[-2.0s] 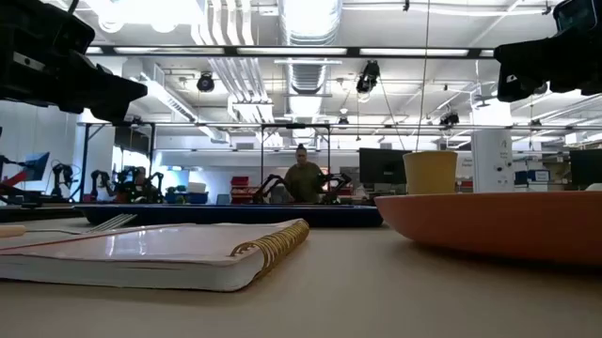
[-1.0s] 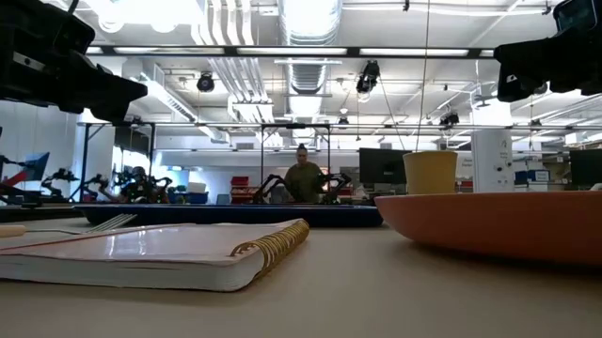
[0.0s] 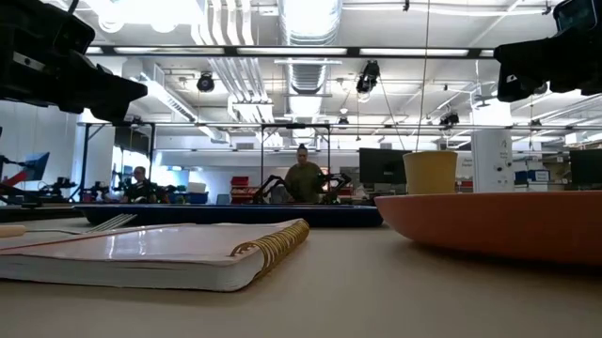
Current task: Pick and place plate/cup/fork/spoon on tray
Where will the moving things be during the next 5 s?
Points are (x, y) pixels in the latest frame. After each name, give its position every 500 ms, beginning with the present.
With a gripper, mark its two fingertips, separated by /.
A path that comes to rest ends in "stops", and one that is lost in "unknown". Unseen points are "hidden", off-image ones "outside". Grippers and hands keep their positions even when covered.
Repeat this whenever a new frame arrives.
robot's left gripper: (159, 100)/(159, 100) outside outside outside (300, 38)/(300, 38) (335, 79)/(335, 79) (365, 97)/(365, 97) (388, 109)/(388, 109) (433, 90)/(433, 90) (406, 131)/(406, 131) (398, 140)/(411, 128)
robot's right gripper: (497, 55)/(497, 55) (484, 57)/(484, 57) (479, 56)/(479, 56) outside outside outside outside stops

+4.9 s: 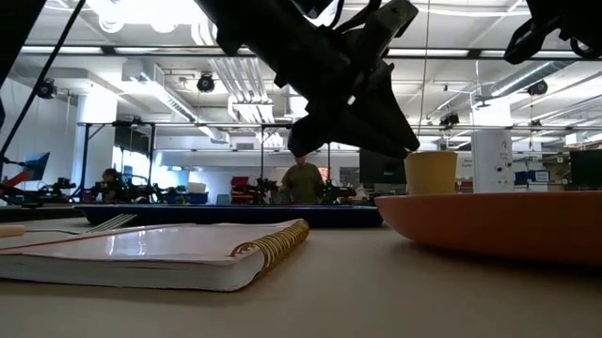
orange plate: (527, 227) (527, 227) (527, 227) (527, 227) (525, 225) (515, 183) (501, 115) (435, 50) (314, 97) (246, 146) (219, 169)
robot's left gripper: (402, 135)/(409, 129) (385, 150)/(410, 128) (375, 166)/(400, 147) (384, 184)/(410, 167) (390, 195)/(405, 186) (397, 190)/(397, 190) (406, 142)/(406, 142) (350, 78)/(350, 78) (250, 84)/(250, 84) (201, 111)/(201, 111) (176, 129)/(176, 129)

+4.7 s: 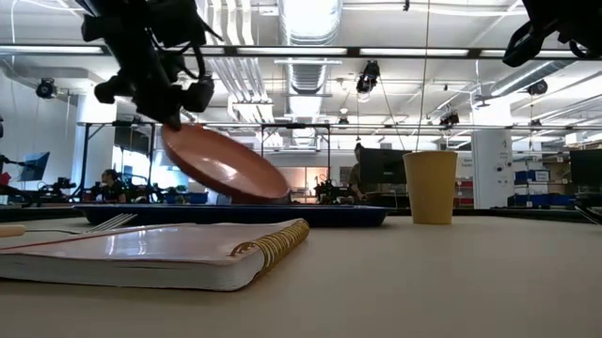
orange plate: (226, 163) (215, 172) (205, 181) (196, 192) (191, 201) stops
robot's left gripper: (185, 121)/(185, 121) (173, 137)/(173, 137) (159, 152)/(159, 152) (155, 156)/(157, 157) (160, 161)/(166, 162) (211, 146)/(216, 145) (265, 86)/(268, 83) (276, 42)/(276, 40) (248, 42)/(251, 41) stops
robot's right gripper: outside outside outside outside outside outside (494, 8)/(494, 8) (465, 30)/(465, 30) (452, 73)/(452, 73) (451, 95)/(450, 95) (425, 112)/(425, 112)

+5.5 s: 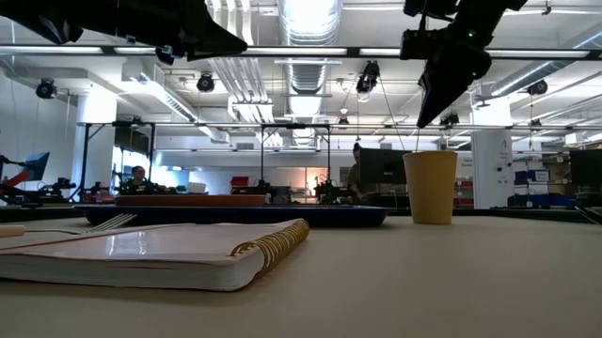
dark metal utensil: (594, 217) (594, 217) (594, 217) (594, 217) (579, 198) (552, 168) (526, 137) (476, 138) (410, 161) (345, 184) hidden
robot's left gripper: (246, 42)/(249, 41) (246, 45)/(249, 44) (246, 48)/(249, 47) (246, 48)/(249, 47) (246, 48)/(249, 47) (246, 48)/(249, 47) (246, 48)/(249, 47) (244, 44)/(247, 42) (233, 39)/(236, 38) (232, 34)/(235, 34) (232, 33)/(234, 33)
robot's right gripper: (417, 111)/(417, 111) (516, 106)/(528, 119) outside outside outside outside (594, 136)/(594, 136) (399, 94)/(399, 94) (332, 133)/(332, 133) (321, 174)/(321, 174) (330, 187)/(330, 187)

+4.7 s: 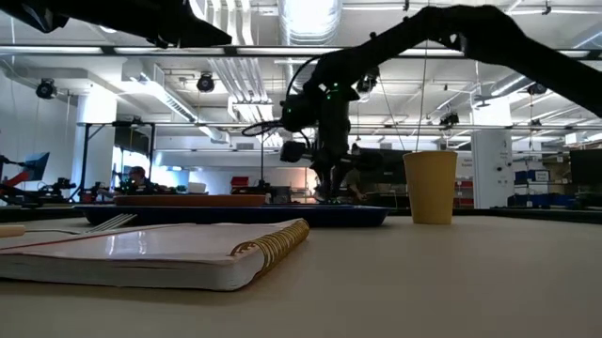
robot's right gripper: (328, 182)/(328, 182) (333, 191)/(334, 191) (335, 192)/(335, 193) (331, 192)/(333, 192) (327, 175)/(334, 176) (312, 166)/(312, 166) (308, 179)/(308, 179) (311, 182)/(311, 182) (317, 188)/(317, 188) (305, 119)/(305, 119) (340, 44)/(340, 44)

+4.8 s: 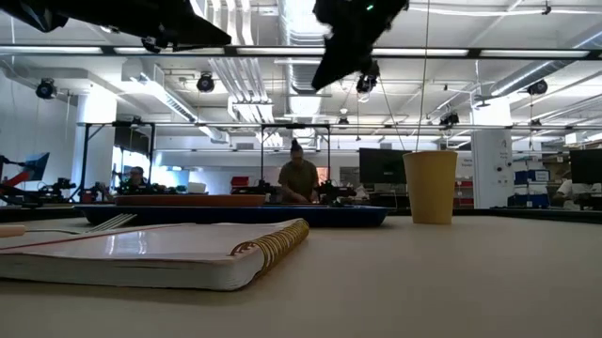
fork with wooden handle: (33, 229) (33, 229) (33, 229) (33, 229) (33, 229) (33, 229) (33, 229) (33, 229) (43, 216) (86, 158) (192, 88)
robot's left gripper: (231, 36)/(234, 35) (246, 45)/(248, 41) (234, 91)/(238, 85) (184, 105)/(186, 103) (80, 165)/(80, 165) (53, 190)/(60, 188) (31, 214)/(50, 212) (35, 232)/(48, 232) (64, 214)/(66, 214) (121, 154)/(123, 154) (229, 80)/(231, 79)
robot's right gripper: (320, 69)/(320, 69) (376, 24)/(376, 24) (422, 2)/(422, 2) outside outside outside outside outside outside outside outside

